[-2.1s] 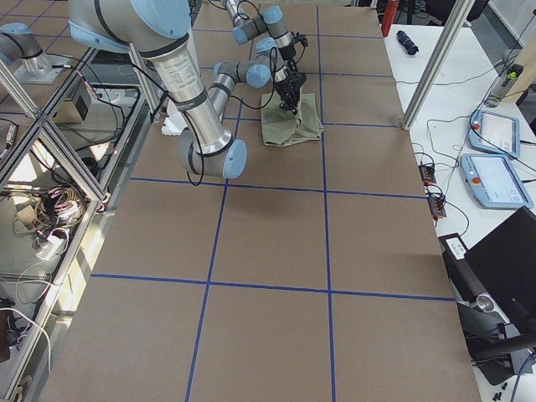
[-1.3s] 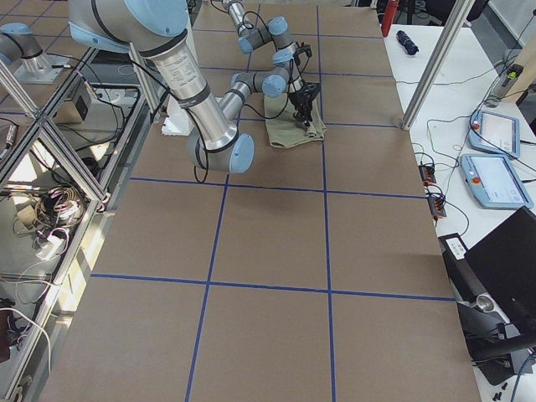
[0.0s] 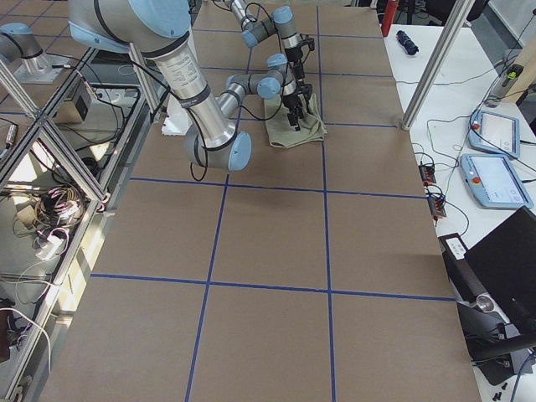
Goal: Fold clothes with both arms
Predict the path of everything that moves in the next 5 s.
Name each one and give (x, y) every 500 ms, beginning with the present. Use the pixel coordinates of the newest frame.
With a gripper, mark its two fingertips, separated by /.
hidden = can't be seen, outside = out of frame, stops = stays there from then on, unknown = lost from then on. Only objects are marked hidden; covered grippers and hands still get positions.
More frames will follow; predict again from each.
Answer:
robot's left gripper: (303, 79)/(302, 87) (303, 79)/(302, 87) (302, 82)/(301, 90) (305, 90)/(304, 99) (312, 91)/(313, 101) (326, 80)/(327, 91) (333, 51)/(330, 62) outside/(326, 8) outside outside outside
robot's right gripper: (303, 120)/(300, 131) (328, 134)/(324, 143) (344, 126)/(341, 137) (341, 119)/(338, 132) (340, 119)/(338, 131) (340, 120)/(337, 132) (338, 127)/(339, 141) (344, 170)/(355, 190) (300, 244)/(304, 272) (276, 263)/(277, 293) (274, 263)/(275, 293)

